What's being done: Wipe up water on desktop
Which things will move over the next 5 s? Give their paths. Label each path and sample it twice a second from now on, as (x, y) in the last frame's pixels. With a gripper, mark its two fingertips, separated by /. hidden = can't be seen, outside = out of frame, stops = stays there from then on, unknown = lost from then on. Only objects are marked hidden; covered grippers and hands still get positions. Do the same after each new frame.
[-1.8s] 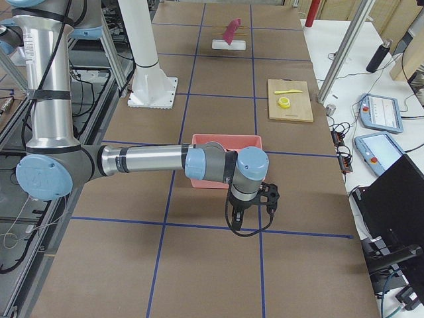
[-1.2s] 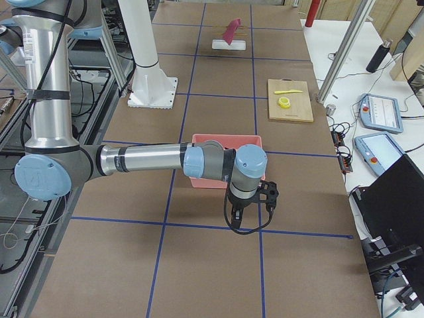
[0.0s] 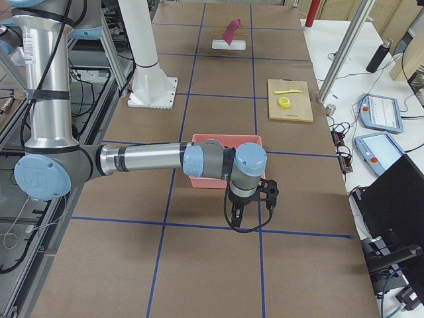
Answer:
robot's left gripper: outside outside outside outside outside outside outside outside/(246, 1) (239, 14)/(245, 16) (235, 18)/(241, 19) (235, 19)/(240, 20)
robot's right gripper: (237, 199)/(235, 223) (237, 198)/(235, 222) (238, 197)/(235, 221) (238, 197)/(236, 220) (238, 194)/(236, 217) (239, 191)/(238, 214) stops

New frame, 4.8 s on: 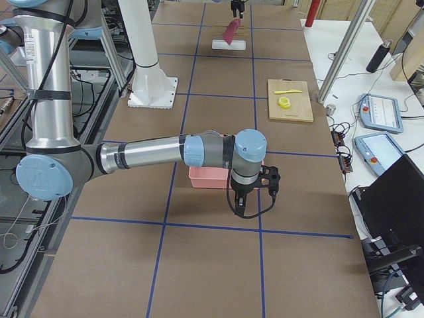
pink cloth: (231, 31) (231, 31) (231, 31) (235, 24) (240, 16) (246, 15) (254, 18) (262, 21) (266, 26) (264, 37) (258, 51)
robot's left gripper: (234, 19)/(240, 20) (235, 20)/(240, 21) (234, 22)/(238, 23) (235, 23)/(236, 23) (240, 7)/(240, 7) outside outside (268, 9)/(268, 8) (268, 19)/(268, 19) (269, 31)/(270, 30) (269, 41)/(270, 41)
robot's right gripper: (240, 188)/(238, 212) (239, 188)/(238, 211) (239, 188)/(238, 211) (240, 186)/(238, 210) (243, 181)/(243, 204) (251, 171)/(254, 193) (260, 142)/(265, 163) (263, 103)/(269, 121) (248, 76)/(258, 91) (234, 65)/(245, 75) (227, 62)/(238, 72)

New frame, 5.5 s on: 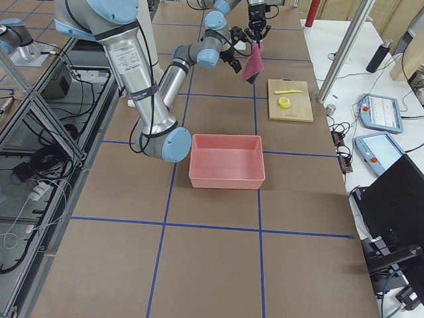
pink cloth: (252, 66) (243, 68) (235, 70) (236, 71) (236, 71) (235, 70) (237, 78) (239, 89) (242, 100) (243, 113) (241, 122)
robot's left gripper: (259, 49)/(259, 49) (251, 53)/(251, 53) (238, 53)/(239, 53) (233, 56)/(234, 56) (235, 54)/(235, 54) (238, 53)/(238, 53) (235, 53)/(242, 53) (239, 45)/(253, 44) (246, 34)/(253, 36) (253, 22)/(257, 27) (258, 15)/(261, 21)
robot's right gripper: (226, 62)/(237, 72) (227, 63)/(238, 73) (229, 64)/(239, 73) (230, 65)/(238, 73) (233, 69)/(235, 71) (234, 70)/(234, 70) (234, 70)/(234, 70) (235, 75)/(235, 76) (241, 93)/(241, 94) (245, 112)/(246, 112) (241, 118)/(241, 118)

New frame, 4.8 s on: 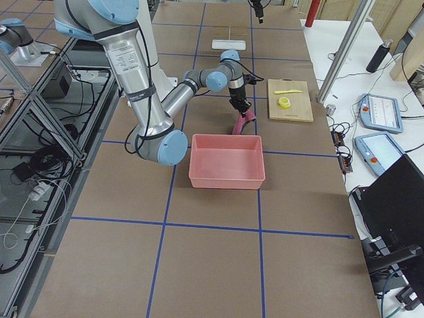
pink cloth: (244, 122) (236, 123) (228, 123) (216, 114) (199, 103) (203, 104) (209, 106) (218, 110) (229, 117) (243, 115) (259, 109)
robot's left gripper: (256, 19)/(260, 25) (260, 7)/(261, 15) (261, 5)/(262, 13) stops
robot's right gripper: (244, 117)/(244, 117) (233, 122)/(234, 122) (222, 121)/(222, 122) (208, 111)/(209, 112) (195, 96)/(196, 97) (195, 91)/(196, 92) (211, 102)/(211, 103) (222, 114)/(222, 114) (234, 121)/(235, 122) (247, 114)/(247, 114) (261, 97)/(261, 97)

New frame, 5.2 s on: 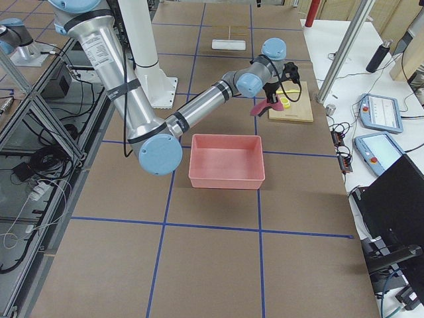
pink cloth: (266, 107) (262, 134) (245, 145) (237, 151) (236, 154) stops
robot's left gripper: outside/(258, 8) outside/(246, 1) outside/(242, 1) outside/(242, 1) outside/(241, 1) outside stops
robot's right gripper: (268, 101)/(269, 102) (266, 135)/(267, 136) (247, 144)/(247, 145) (239, 138)/(241, 147) (243, 147)/(248, 165) (240, 178)/(243, 200) (235, 197)/(235, 221) (237, 201)/(235, 225) stops

